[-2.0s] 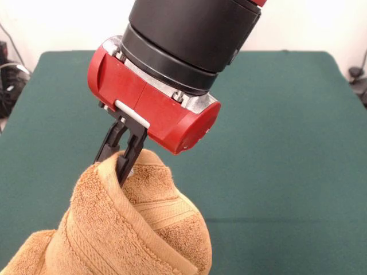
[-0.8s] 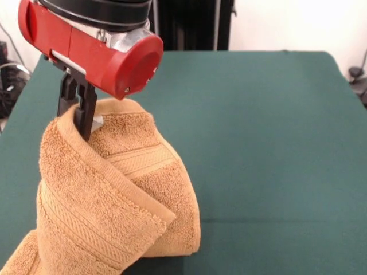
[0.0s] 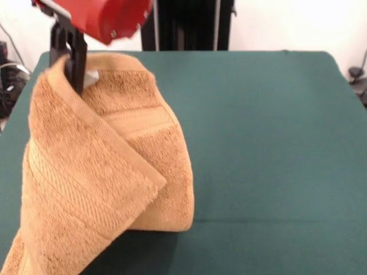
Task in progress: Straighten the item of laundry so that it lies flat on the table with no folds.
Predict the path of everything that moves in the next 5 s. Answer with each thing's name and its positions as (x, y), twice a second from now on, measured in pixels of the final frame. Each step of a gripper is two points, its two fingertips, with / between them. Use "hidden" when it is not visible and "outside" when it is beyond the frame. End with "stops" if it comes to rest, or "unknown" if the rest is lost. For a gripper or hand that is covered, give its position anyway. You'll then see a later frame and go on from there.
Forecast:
orange towel: (97, 169) (72, 109) (32, 65) (29, 41) (48, 31) (61, 29) (57, 25) (59, 26) (62, 37) (55, 62) (59, 91)
gripper: (65, 88)/(65, 88) (36, 16)/(36, 16) outside outside outside outside outside outside outside outside outside

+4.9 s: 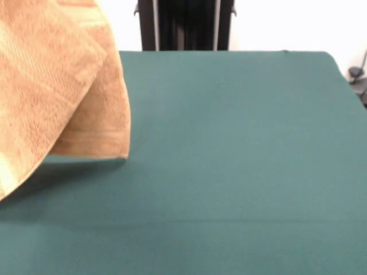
orange towel: (57, 83) (66, 120) (68, 150) (68, 175) (71, 194) (68, 201) (66, 206) (69, 215) (82, 228) (102, 241) (116, 248)
gripper: outside (46, 29)/(46, 29) (58, 72)/(58, 72) (43, 133)/(43, 133) (83, 173)/(83, 173) (84, 185)/(84, 185) (94, 226)/(94, 226) (110, 261)/(110, 261) outside outside outside

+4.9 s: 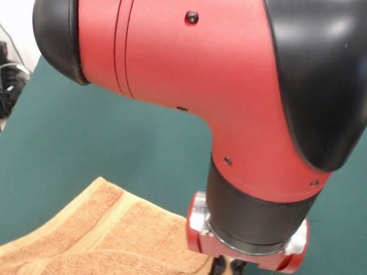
orange towel: (115, 247) (122, 251) (123, 252) (136, 254) (142, 256) stops
gripper: outside (244, 273)/(244, 273) (218, 271)/(218, 271) outside/(194, 269) outside/(189, 269) outside/(176, 272) (179, 236)/(134, 229) (63, 167)/(17, 160) (55, 186)/(10, 179) (149, 210)/(108, 206) (188, 240)/(148, 236)

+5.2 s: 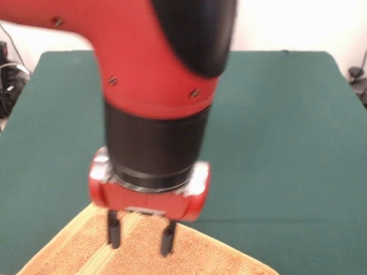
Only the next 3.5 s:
gripper: (171, 252)/(133, 246) outside/(63, 268) outside outside outside/(70, 273) outside outside outside

